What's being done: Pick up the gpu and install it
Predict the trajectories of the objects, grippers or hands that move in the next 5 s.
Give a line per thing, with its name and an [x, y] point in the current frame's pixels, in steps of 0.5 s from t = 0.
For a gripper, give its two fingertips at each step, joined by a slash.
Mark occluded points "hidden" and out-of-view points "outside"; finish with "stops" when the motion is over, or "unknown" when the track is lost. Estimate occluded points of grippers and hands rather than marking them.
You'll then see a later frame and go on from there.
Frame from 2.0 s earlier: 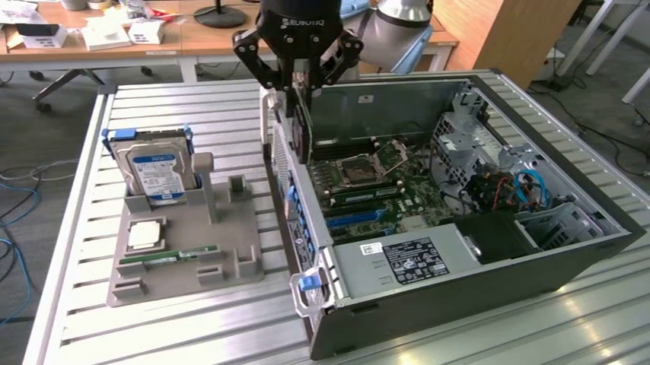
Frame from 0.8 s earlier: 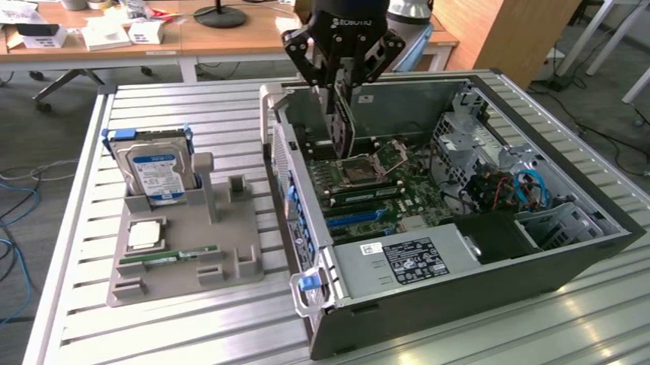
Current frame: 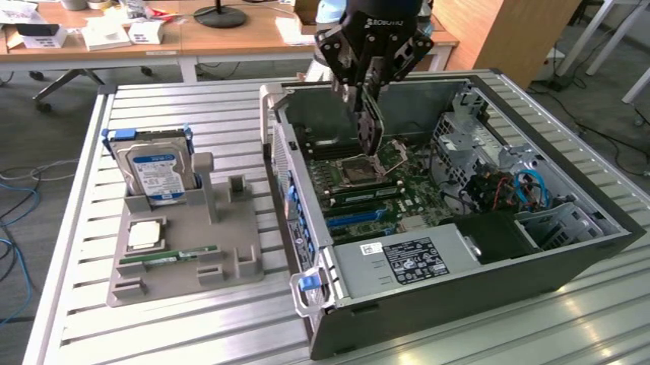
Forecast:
graphics card: [367, 115] [380, 112] [394, 110] [408, 108] [422, 106] [436, 104] [444, 103] [450, 102] [453, 102] stops
gripper: [367, 109]/[355, 109] [382, 107]/[370, 108] [397, 106]/[385, 107] [411, 105]/[400, 105] [424, 103]/[413, 104] [440, 102]/[429, 103] [448, 101]/[438, 102] [455, 101]/[445, 101] [457, 101]/[446, 101] stops

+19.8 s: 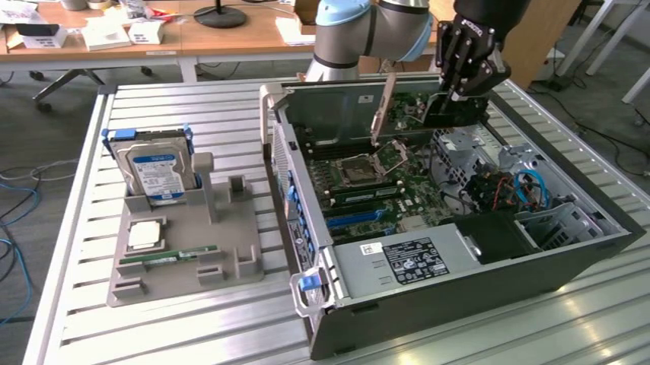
graphics card: [430, 109] [425, 110] [420, 111] [416, 112] [415, 112] [415, 113] [413, 117] [411, 121] [410, 124] stops
gripper: [441, 106]/[446, 113] [436, 106]/[442, 113] [431, 107]/[436, 114] [427, 107]/[432, 114] [426, 107]/[431, 114] [426, 109]/[431, 116] [424, 113]/[429, 120] [423, 117]/[427, 125] [421, 120]/[426, 128] stops

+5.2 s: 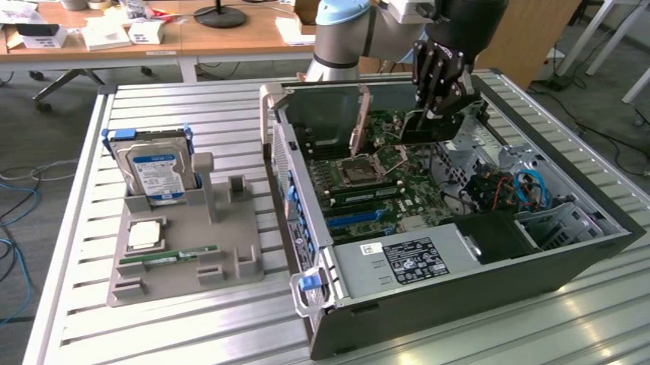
graphics card: [406, 126] [402, 127] [399, 128] [398, 130] [398, 131] [397, 132] [397, 134] stops
gripper: [418, 122]/[423, 130] [414, 123]/[419, 130] [409, 123]/[414, 131] [408, 124]/[412, 131] [409, 125]/[413, 133] [411, 128]/[415, 136] [411, 129]/[416, 137] stops

